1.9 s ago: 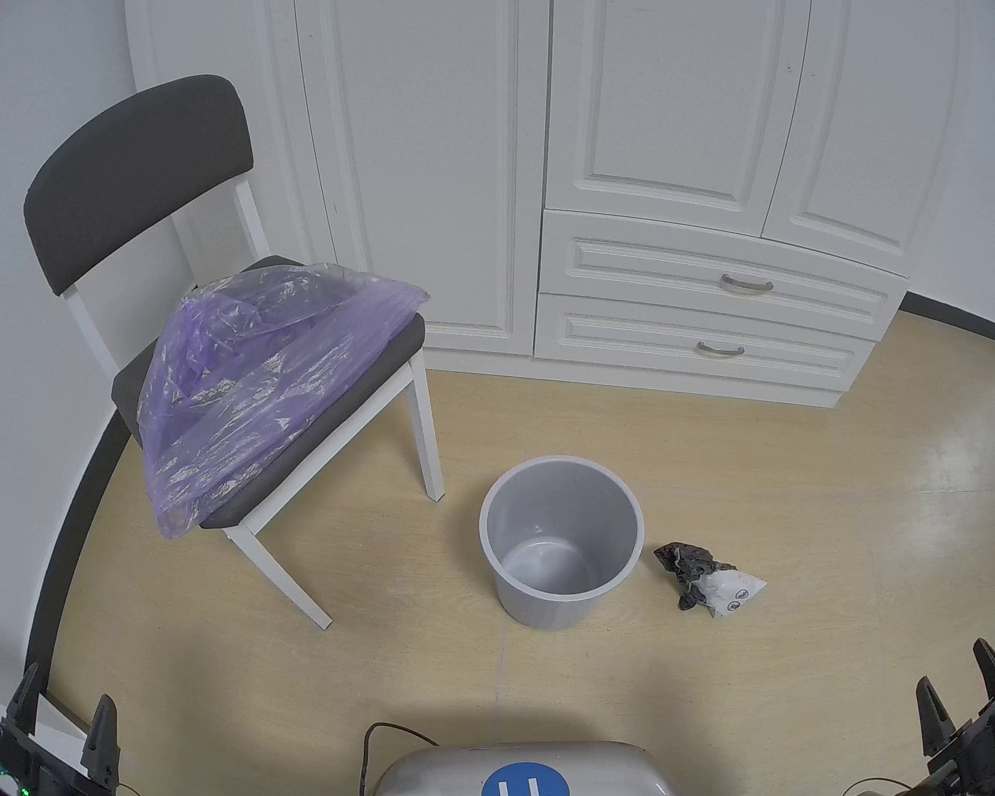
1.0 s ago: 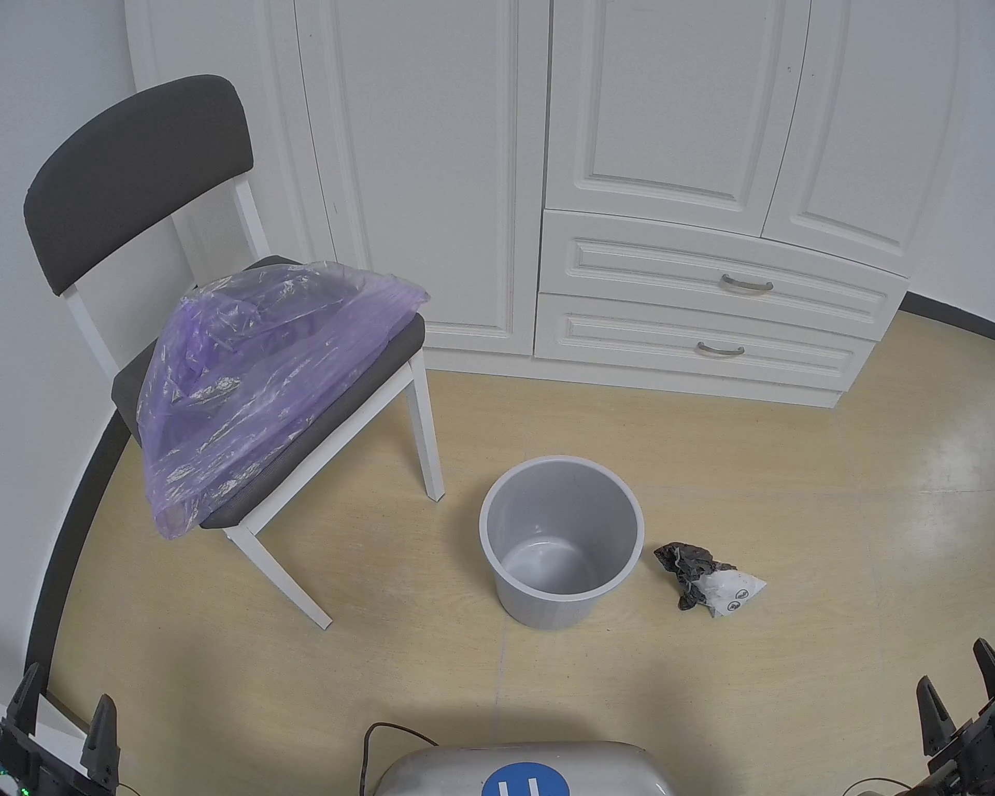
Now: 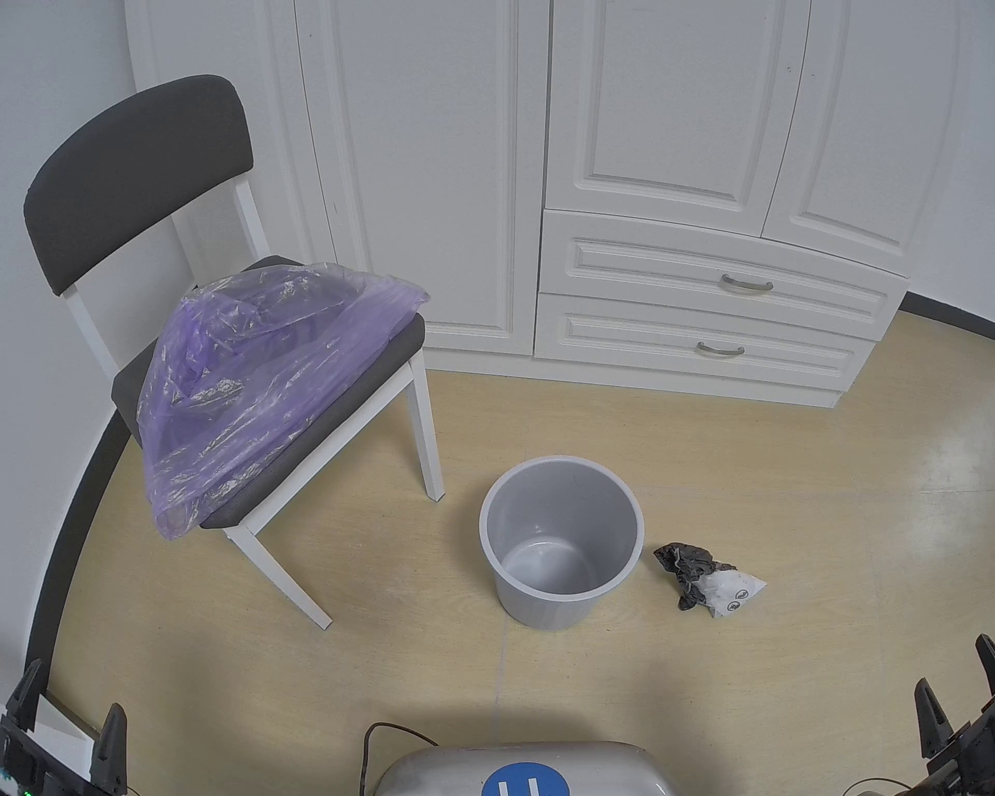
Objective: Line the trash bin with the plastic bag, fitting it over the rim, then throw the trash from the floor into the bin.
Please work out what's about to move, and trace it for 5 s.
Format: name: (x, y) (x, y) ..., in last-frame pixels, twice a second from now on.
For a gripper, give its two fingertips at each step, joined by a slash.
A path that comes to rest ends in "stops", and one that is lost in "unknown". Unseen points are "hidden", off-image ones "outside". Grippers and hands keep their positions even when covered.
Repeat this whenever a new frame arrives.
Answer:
purple plastic bag: (261, 378) (261, 378) (261, 378) (261, 378) (261, 378) (261, 378) (261, 377) (261, 372) (263, 364) (269, 359) (271, 358)
robot's left gripper: (43, 664)/(116, 704) outside/(22, 637) outside/(59, 619) (42, 507)/(119, 546) (87, 486)/(162, 529) (97, 480)/(168, 521) (113, 468)/(182, 505) (86, 409)/(154, 443) (92, 405)/(161, 440) (119, 393)/(187, 430) (124, 395)/(189, 438)
robot's right gripper: (922, 682)/(978, 640) (937, 670)/(989, 626) (971, 586)/outside (951, 386)/(994, 391) (875, 398)/(927, 398) (863, 406)/(917, 407) (874, 383)/(925, 388) (888, 371)/(937, 381) stops

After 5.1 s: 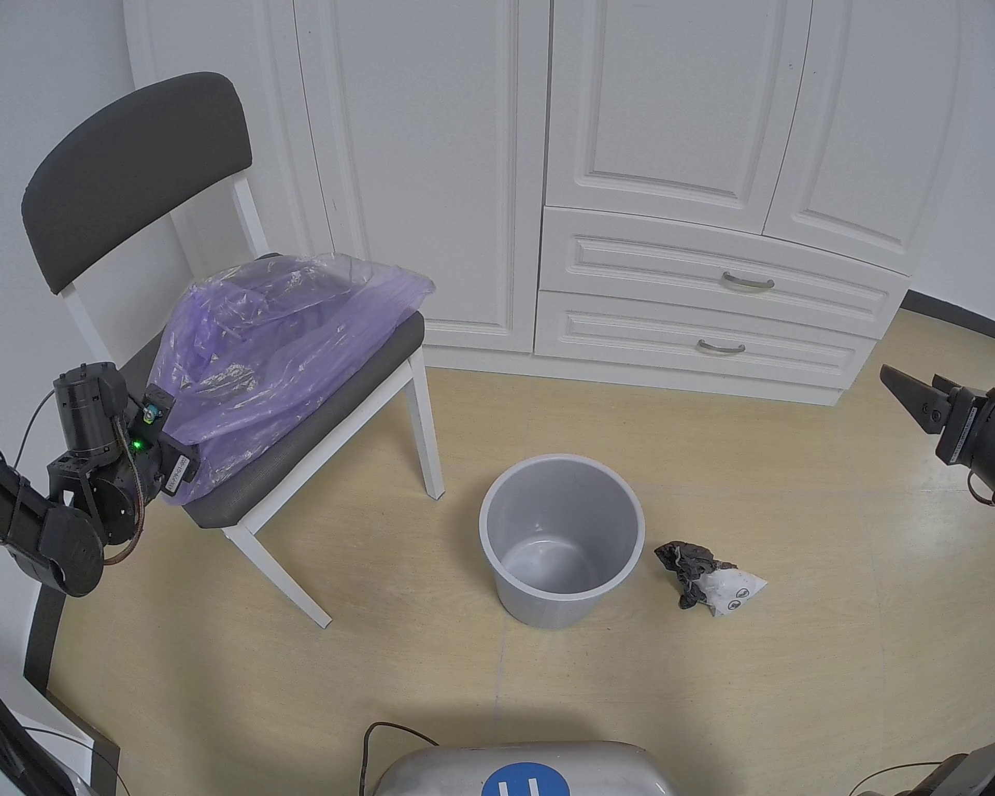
purple plastic bag: (271, 358) (272, 358) (273, 359) (274, 359) (290, 385) (315, 402) (345, 415) (379, 424) (384, 443) (387, 452) (389, 454)
robot's left gripper: (124, 396)/(189, 439) (155, 413)/(160, 416) (147, 390)/(151, 393) (151, 385)/(156, 387) (152, 365)/(157, 367) (209, 340)/(215, 340) (268, 278)/(275, 277) (285, 243)/(292, 240) (294, 236)/(301, 233) (296, 226)/(303, 223) (298, 226)/(305, 223)
robot's right gripper: (886, 372)/(935, 381) (886, 375)/(934, 383) (902, 365)/(951, 360) (883, 383)/(936, 354) (827, 412)/(877, 369) (751, 496)/(806, 434) (650, 589)/(716, 517) (596, 635)/(666, 560) (548, 647)/(624, 579) (524, 674)/(597, 620) (499, 625)/(579, 586)

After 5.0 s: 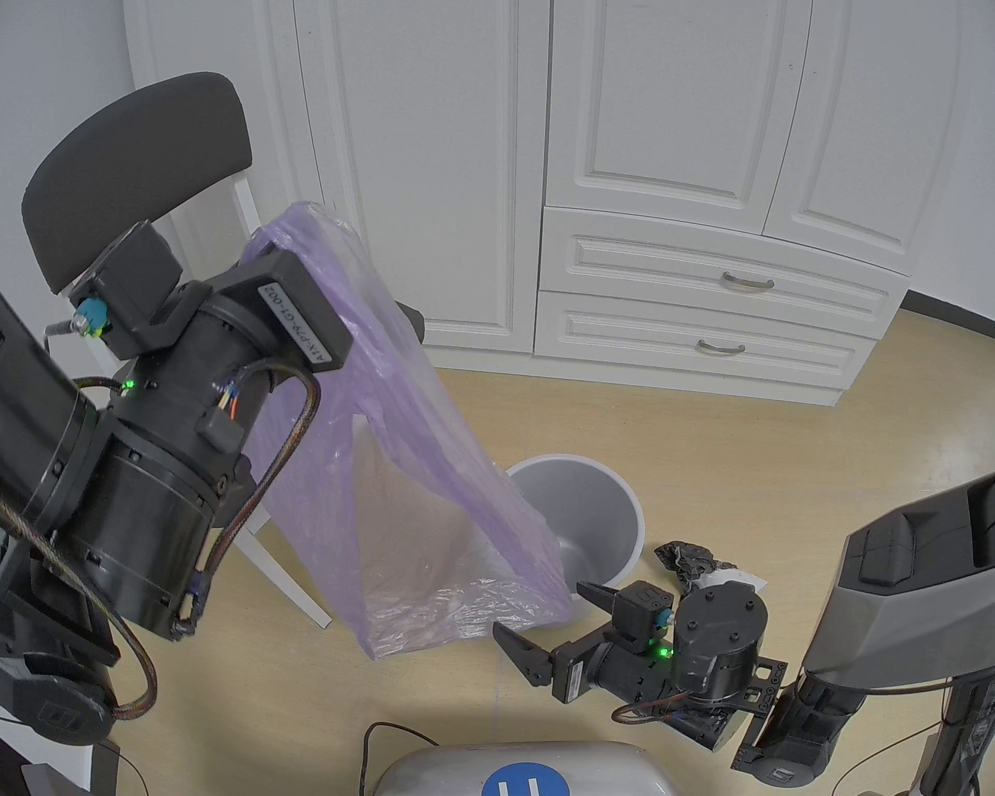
purple plastic bag: (389, 454) (387, 446) (403, 425) (408, 403) (401, 403) (395, 405) (393, 407) (399, 409) (414, 414) (459, 449) (571, 518)
robot's left gripper: (298, 226)/(305, 223) (304, 221)/(312, 219) (295, 206)/(302, 202) (291, 201)/(298, 198) (289, 197)/(296, 194) (285, 194)/(292, 190) (283, 193)/(290, 189) (287, 196)/(295, 193) (294, 204)/(301, 201) (306, 249)/(313, 247) (373, 412)/(380, 414)
robot's right gripper: (499, 625)/(579, 586) (488, 526)/(572, 516) (530, 429)/(600, 449) (553, 428)/(611, 453) (551, 445)/(610, 469) (552, 472)/(609, 493) (552, 478)/(606, 501) (560, 478)/(600, 496) (581, 475)/(584, 476) (623, 435)/(626, 435) (754, 421)/(758, 420)

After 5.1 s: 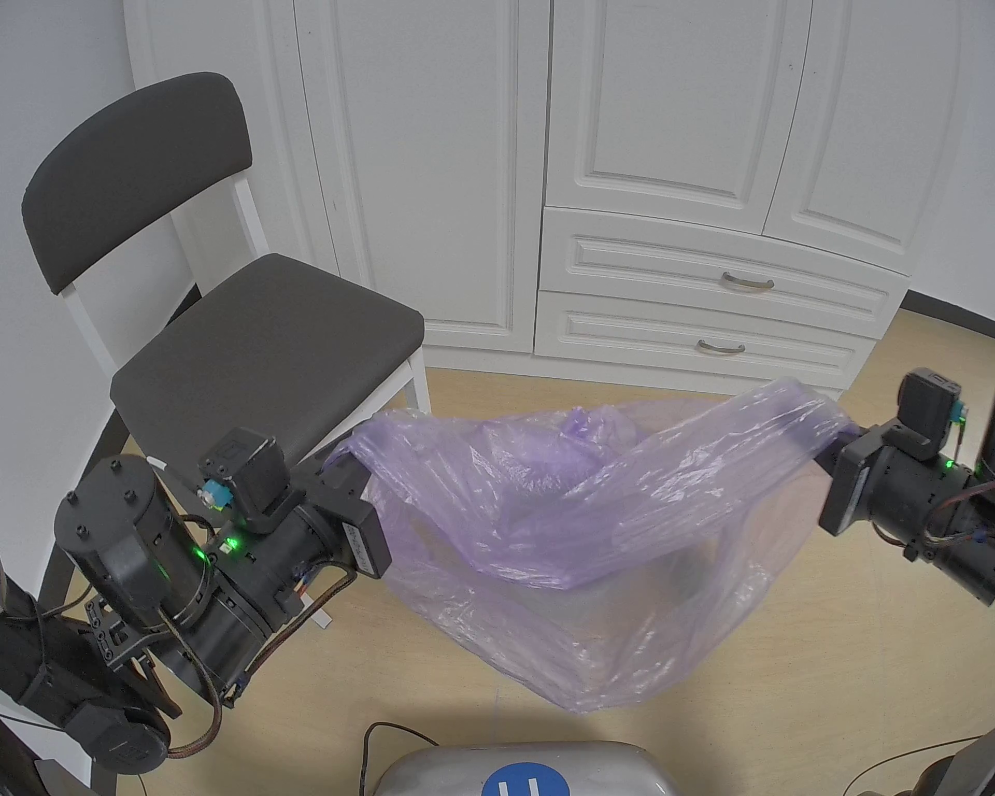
purple plastic bag: (594, 532) (595, 547) (585, 566) (576, 570) (568, 563) (561, 561) (555, 562) (558, 545) (589, 541) (627, 574) (646, 593)
robot's left gripper: (374, 428)/(380, 429) (364, 433)/(369, 434) (349, 466)/(354, 469) (317, 473)/(322, 475) (302, 463)/(307, 466) (296, 475)/(301, 478) (289, 488)/(293, 491) (291, 467)/(295, 469) (318, 435)/(323, 438) (417, 492)/(423, 497) (445, 471)/(452, 473)
robot's right gripper: (784, 416)/(788, 415) (824, 462)/(828, 459) (829, 488)/(832, 485) (832, 497)/(835, 494) (835, 502)/(839, 499) (833, 514)/(836, 510) (847, 510)/(850, 506) (849, 505)/(852, 501) (874, 504)/(876, 500) (864, 517)/(866, 512) (829, 559)/(832, 553)

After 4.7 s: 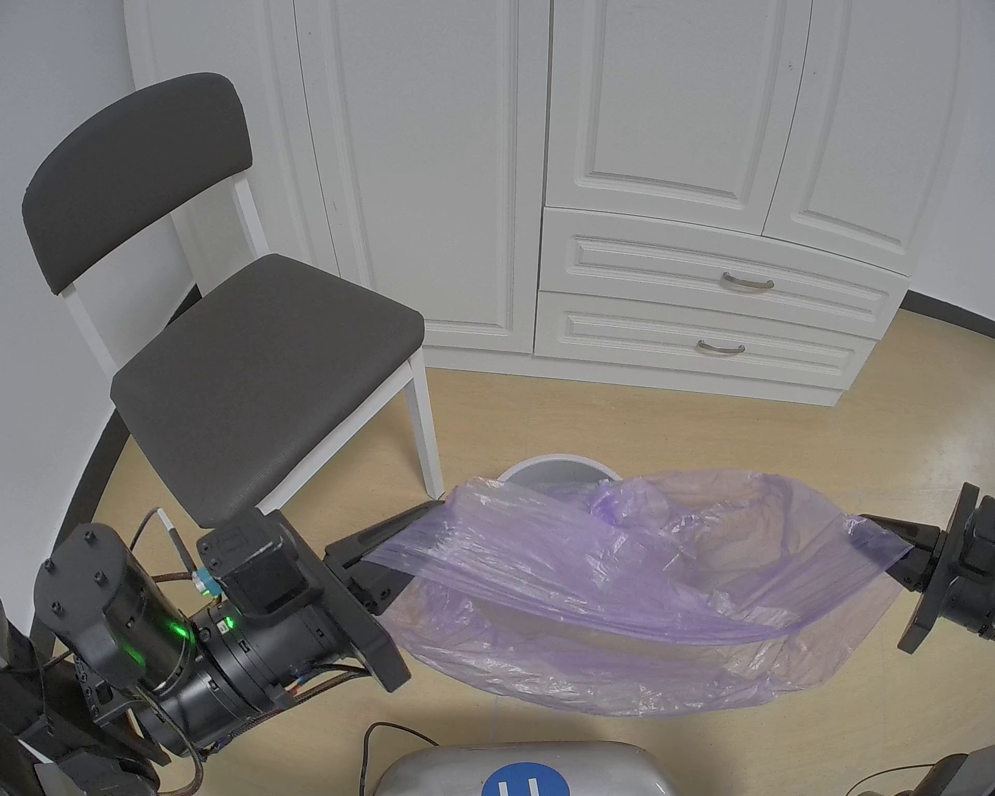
purple plastic bag: (641, 592) (650, 594) (660, 593) (647, 543) (598, 519) (571, 529) (570, 538) (573, 546) (591, 549) (609, 552) (604, 553)
robot's left gripper: (441, 510)/(447, 515) (472, 460)/(479, 462) (525, 484)/(532, 486) (580, 434)/(586, 435) (522, 407)/(527, 407) (512, 427)/(517, 427) (520, 440)/(524, 440) (562, 453)/(567, 453) (588, 458)/(592, 458) (606, 451)/(610, 451) (558, 450)/(561, 450)
robot's right gripper: (852, 531)/(855, 526) (808, 574)/(810, 568) (762, 562)/(764, 558) (688, 445)/(691, 444) (625, 452)/(629, 451) (584, 468)/(587, 468) (571, 500)/(574, 500) (636, 502)/(638, 502) (663, 497)/(665, 497) (675, 491)/(677, 490) (663, 494)/(665, 493)

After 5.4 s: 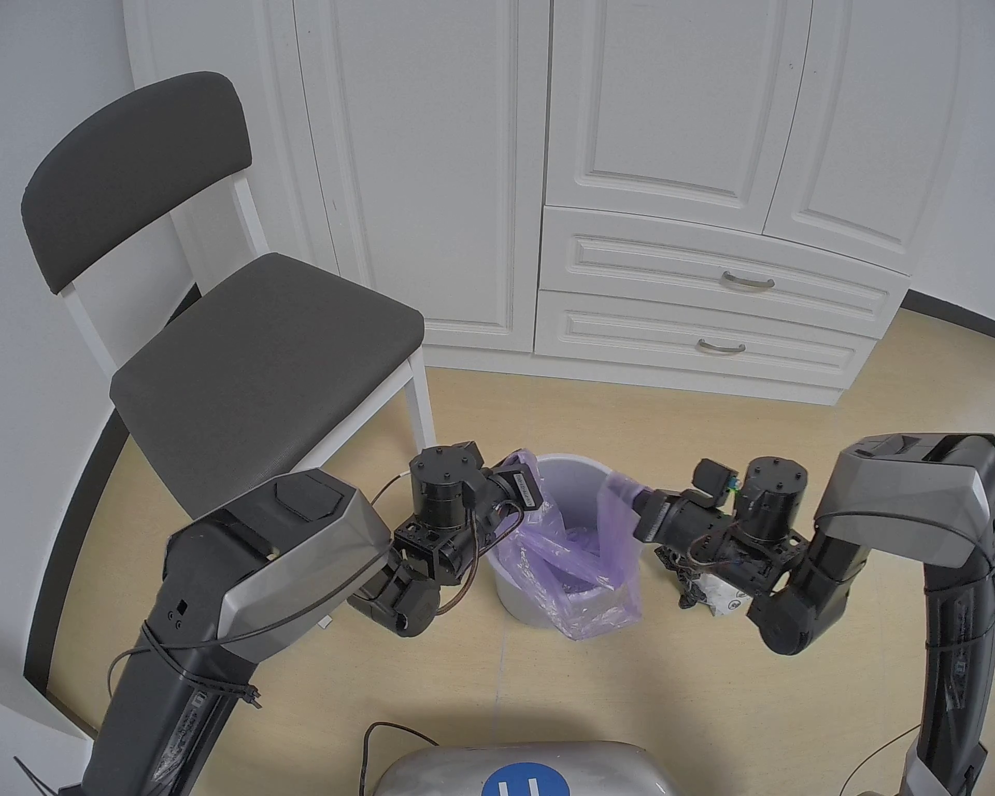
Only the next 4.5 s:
robot's left gripper: (520, 454)/(523, 453) (496, 459)/(500, 458) (500, 465)/(504, 464) (509, 476)/(513, 475) (512, 480)/(516, 479) (529, 473)/(533, 472) (567, 463)/(571, 463) (539, 483)/(542, 482) (526, 484)/(530, 484) (521, 469)/(525, 469)
robot's right gripper: (612, 483)/(614, 483) (554, 461)/(556, 462) (566, 488)/(568, 489) (532, 520)/(535, 520) (561, 495)/(563, 496) (593, 472)/(596, 473) (622, 483)/(624, 484) (595, 499)/(597, 499) (556, 499)/(558, 500) (595, 485)/(598, 486)

